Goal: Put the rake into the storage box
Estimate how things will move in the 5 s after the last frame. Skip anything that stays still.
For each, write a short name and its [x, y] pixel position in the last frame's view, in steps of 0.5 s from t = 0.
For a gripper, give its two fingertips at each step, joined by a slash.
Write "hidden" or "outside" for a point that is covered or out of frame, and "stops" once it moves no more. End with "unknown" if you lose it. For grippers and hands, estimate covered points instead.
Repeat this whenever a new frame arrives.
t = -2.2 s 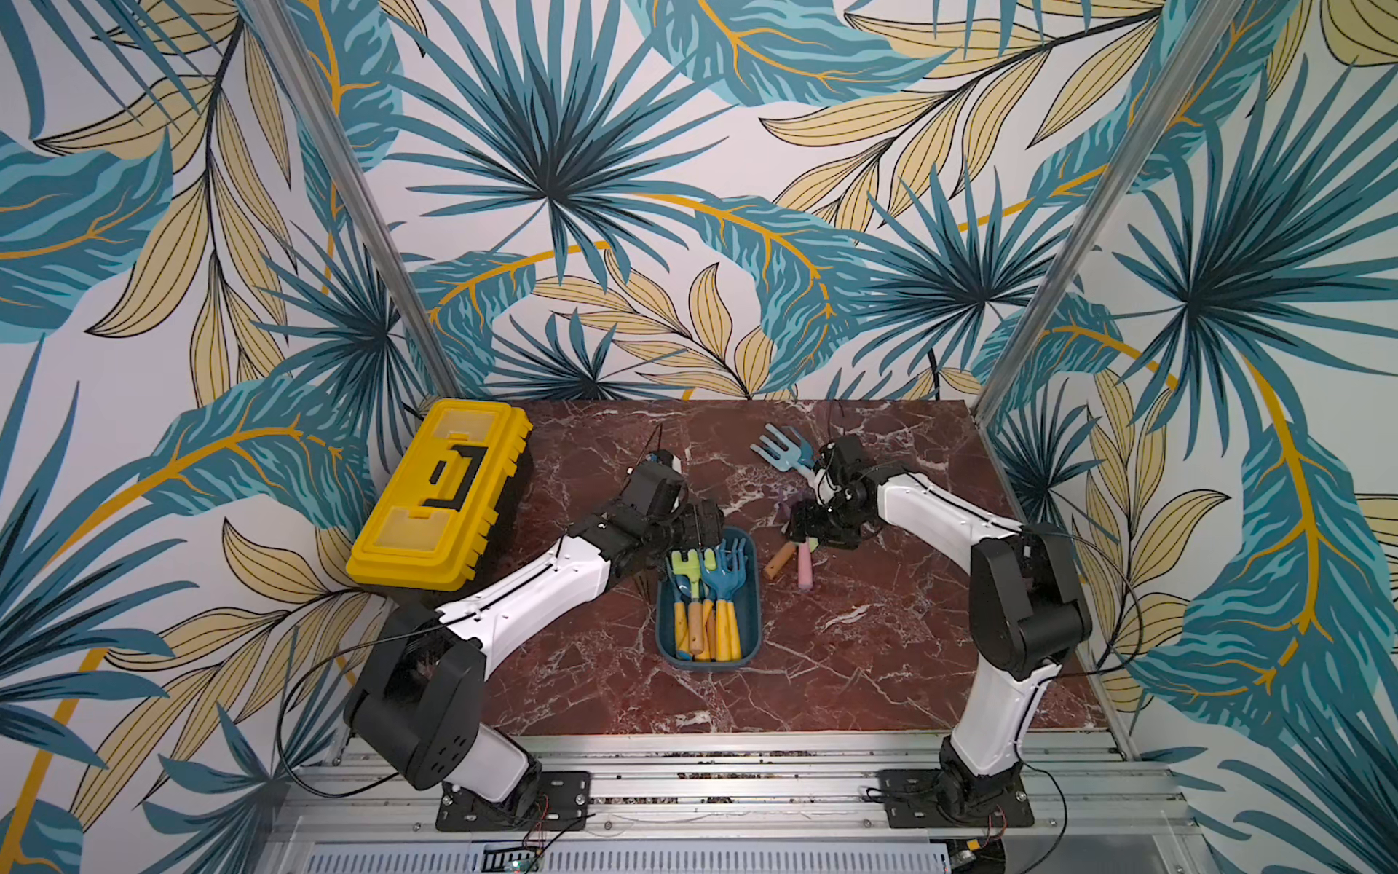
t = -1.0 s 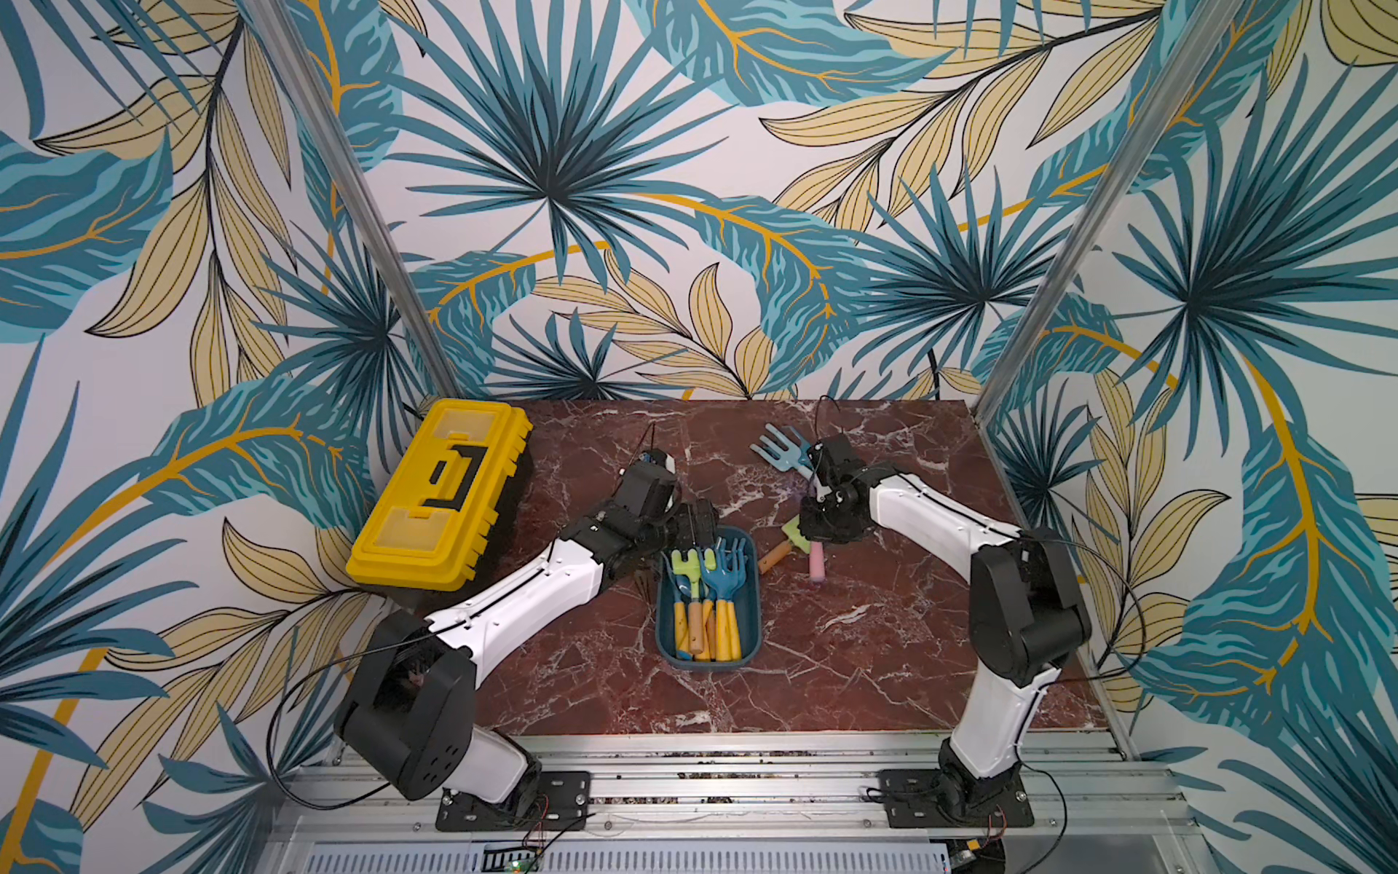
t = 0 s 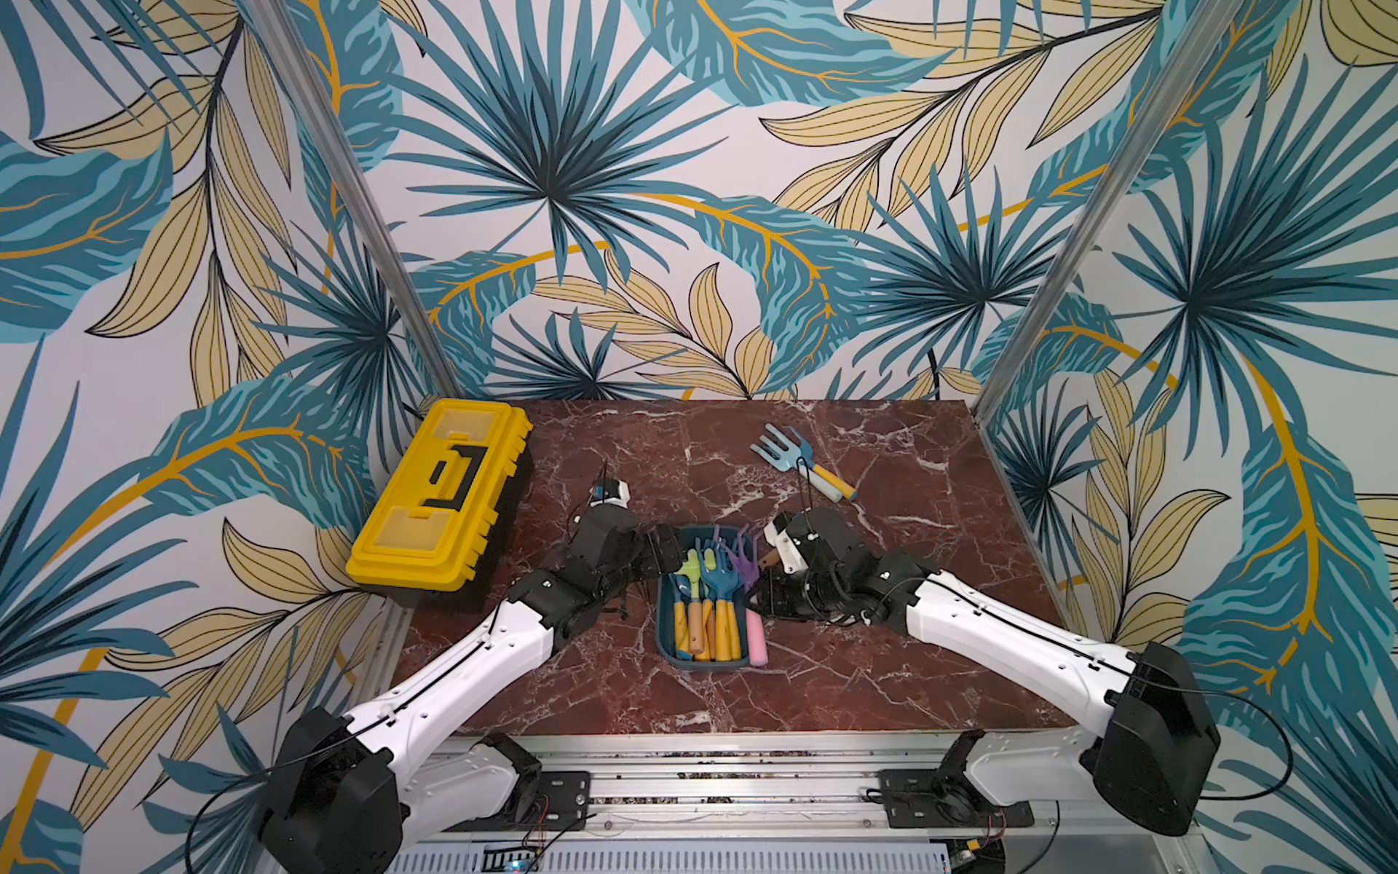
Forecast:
green rake with wooden handle: [797, 540] [797, 540] [797, 540] [797, 540] [797, 540] [797, 540] [797, 540] [798, 540] [800, 538] [805, 530] [813, 516]
robot's left gripper: [626, 544]/[678, 534] [619, 550]/[672, 539] [622, 550]/[674, 539] [626, 554]/[677, 543] [630, 554]/[682, 543] [673, 535]/[725, 530] [757, 511]/[808, 525] [773, 537]/[807, 554] [776, 543]/[796, 555] [784, 551]/[794, 559] [799, 541]/[811, 549]
robot's right gripper: [743, 602]/[753, 603] [722, 609]/[732, 610] [721, 610]/[734, 612] [719, 589]/[732, 590] [724, 588]/[745, 589] [787, 565]/[837, 576] [873, 560]/[929, 580] [898, 571]/[956, 594] stops

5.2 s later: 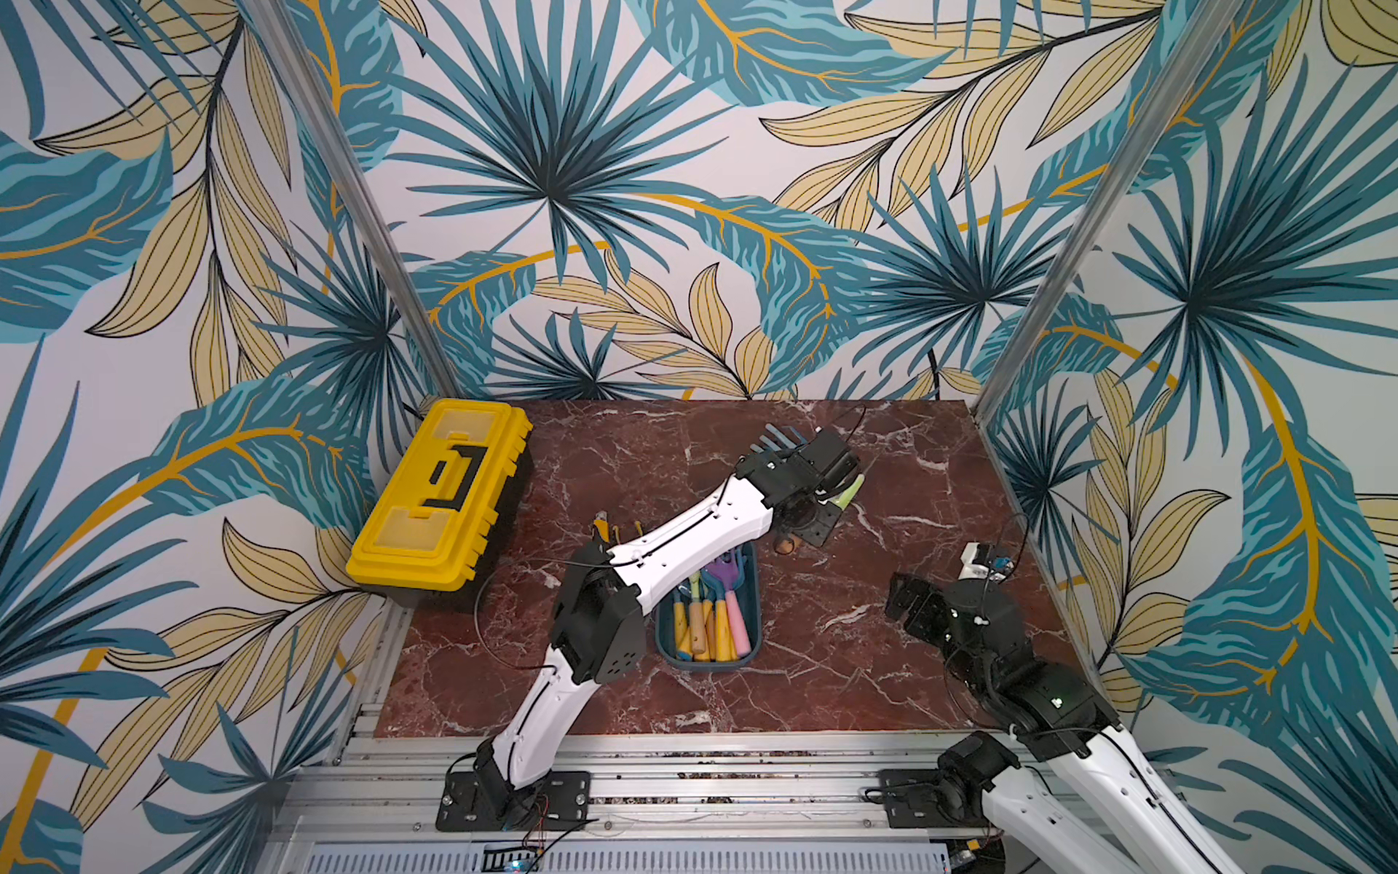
green rake with wooden handle: [817, 509] [761, 550] [708, 590] stops
robot's left gripper: [804, 518]/[817, 526] [751, 561]/[766, 567] [702, 599]/[718, 600] [685, 620]/[700, 620] [682, 610]/[698, 610] [676, 607]/[710, 608] [657, 574]/[715, 580] [657, 510]/[714, 519] [647, 512]/[704, 521] [650, 514]/[707, 522] [634, 512]/[690, 513]
robot's right gripper: [894, 577]/[949, 602] [883, 587]/[939, 609] [869, 594]/[925, 615] [858, 595]/[912, 616] [854, 589]/[906, 612] [852, 591]/[903, 613] [848, 562]/[903, 581] [811, 471]/[861, 480] [793, 451]/[822, 460] [786, 474]/[809, 478] [780, 493]/[798, 492]

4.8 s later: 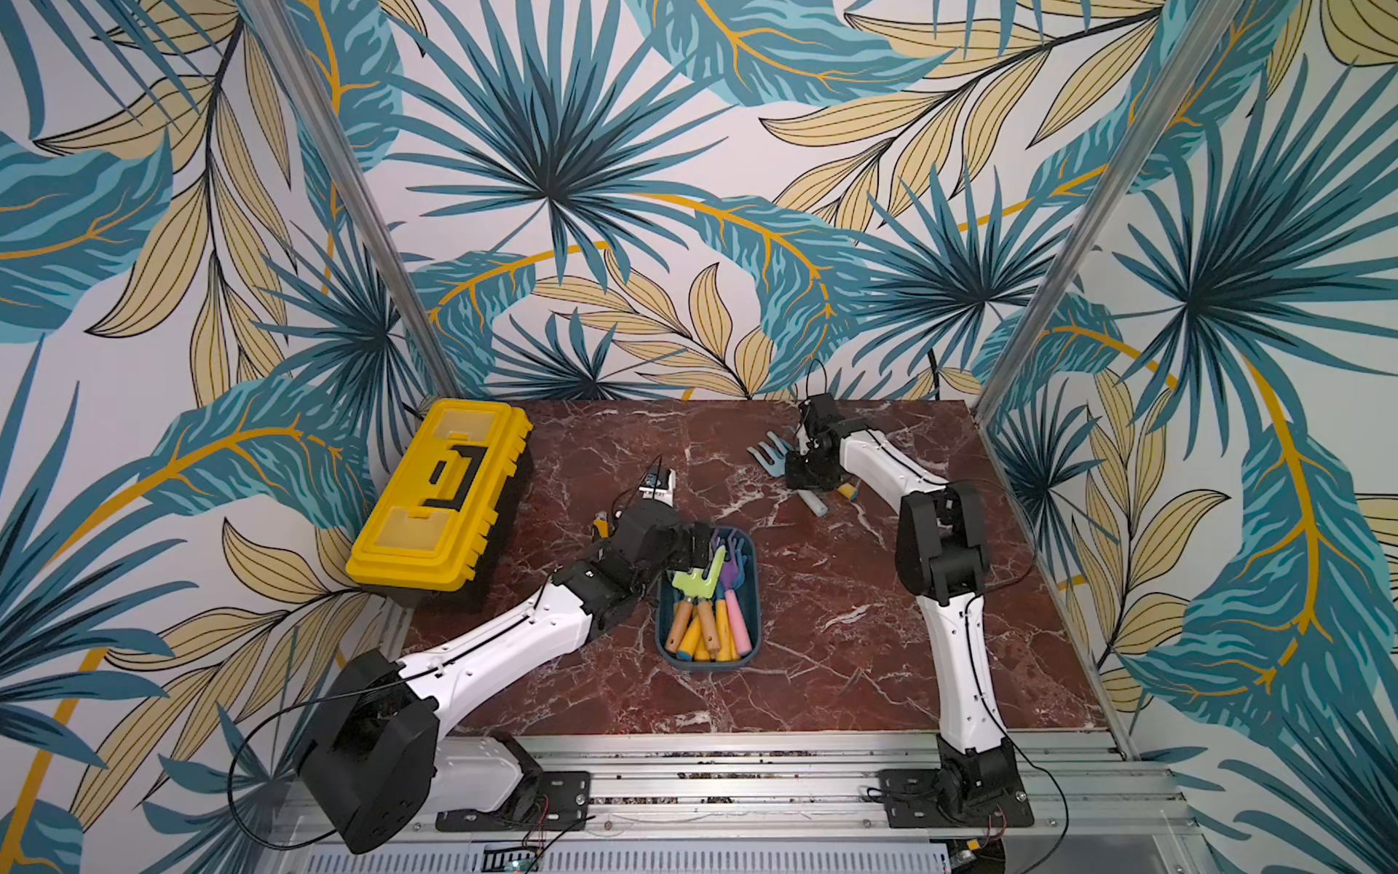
light blue hand rake: [789, 474] [780, 481] [783, 480] [787, 483] [773, 541] [752, 582] [732, 590] stops
robot's left gripper: [649, 516]/[705, 523] [621, 516]/[674, 511] [619, 521]/[672, 515] [609, 522]/[663, 514] [605, 521]/[659, 513] [607, 520]/[660, 512] [607, 521]/[661, 513] [609, 521]/[662, 513] [612, 522]/[665, 514] [626, 534]/[677, 528] [658, 532]/[709, 535]
robot's right gripper: [786, 484]/[805, 485] [776, 492]/[793, 490] [780, 495]/[790, 493] [784, 488]/[795, 489] [764, 546]/[774, 548] [742, 589]/[751, 592] [725, 593]/[733, 596] [726, 606]/[735, 609] [729, 598]/[739, 600] [732, 587]/[753, 592] [773, 558]/[812, 564]

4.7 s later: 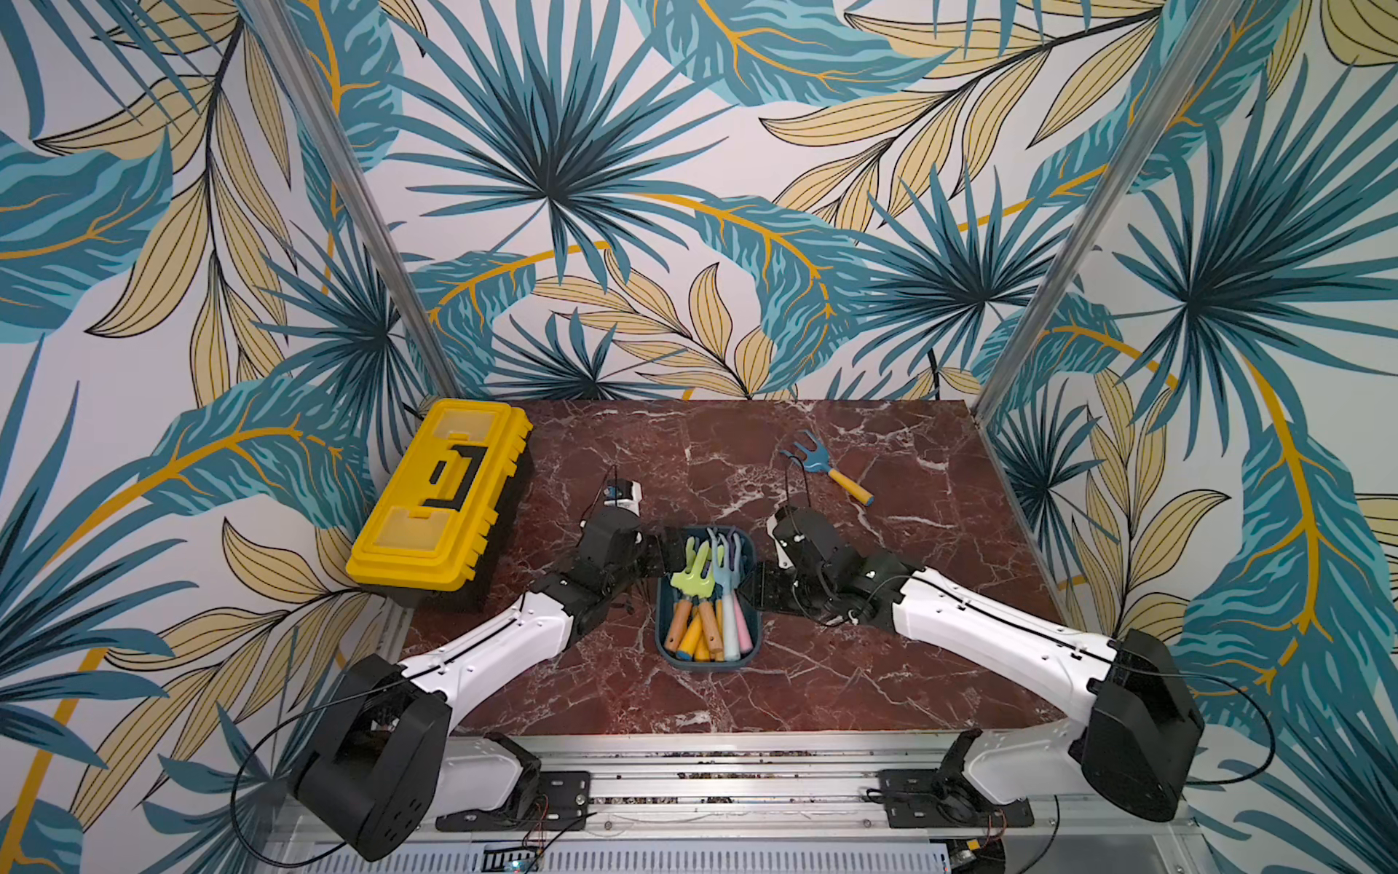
teal rake with yellow handle: [830, 472] [830, 472] [830, 472] [830, 472] [833, 471] [832, 472] [820, 479] [815, 481] [804, 488] [793, 495] [783, 502]
robot's right gripper: [740, 589]/[762, 592] [786, 514]/[834, 524] [805, 459]/[850, 474] [813, 471]/[848, 483] [818, 480]/[852, 489] [827, 455]/[861, 463] [813, 489]/[838, 493] [807, 484]/[829, 483] [803, 487]/[824, 485] [795, 497]/[805, 496] [782, 503]/[793, 503]

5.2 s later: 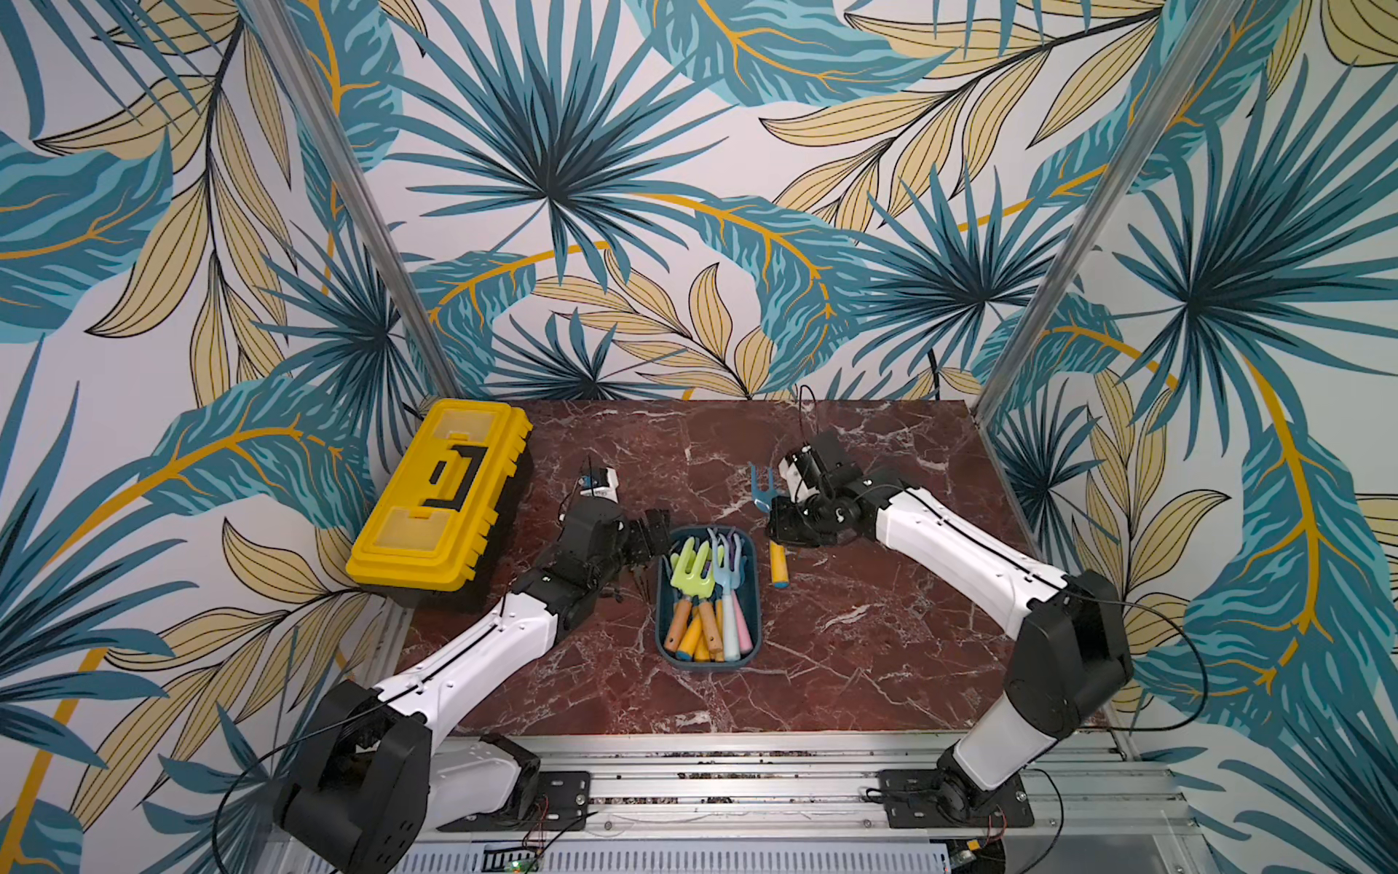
teal rake with yellow handle: [771, 527] [741, 575] [727, 595] stops
robot's left gripper: [616, 523]/[666, 513] [614, 523]/[665, 513] [614, 523]/[665, 513] [613, 522]/[664, 512] [612, 521]/[663, 511] [612, 521]/[663, 511] [621, 523]/[670, 515] [624, 547]/[679, 543] [562, 533]/[621, 524] [526, 529]/[585, 527] [502, 526]/[559, 519]
robot's right gripper: [766, 532]/[777, 533] [731, 592]/[741, 594] [717, 599]/[727, 602] [711, 608]/[721, 612] [712, 604]/[723, 608] [709, 599]/[728, 605] [717, 568]/[754, 575] [787, 543]/[847, 537] [832, 518]/[897, 510] [907, 525]/[967, 538] [917, 525]/[974, 545]

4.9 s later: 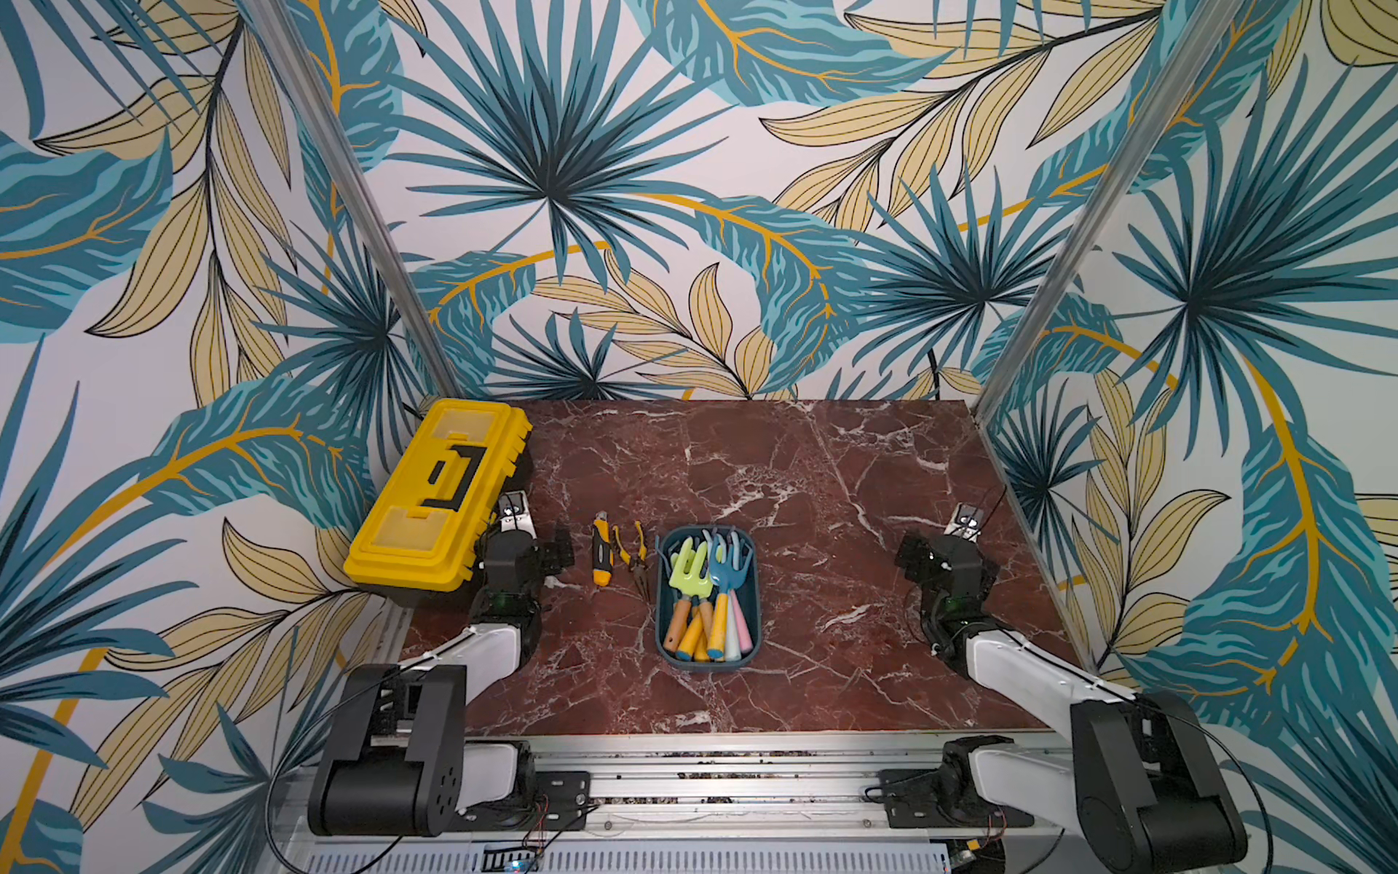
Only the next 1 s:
robot's right gripper: [917, 533]/[975, 552] [901, 523]/[956, 538] [888, 514]/[943, 525]

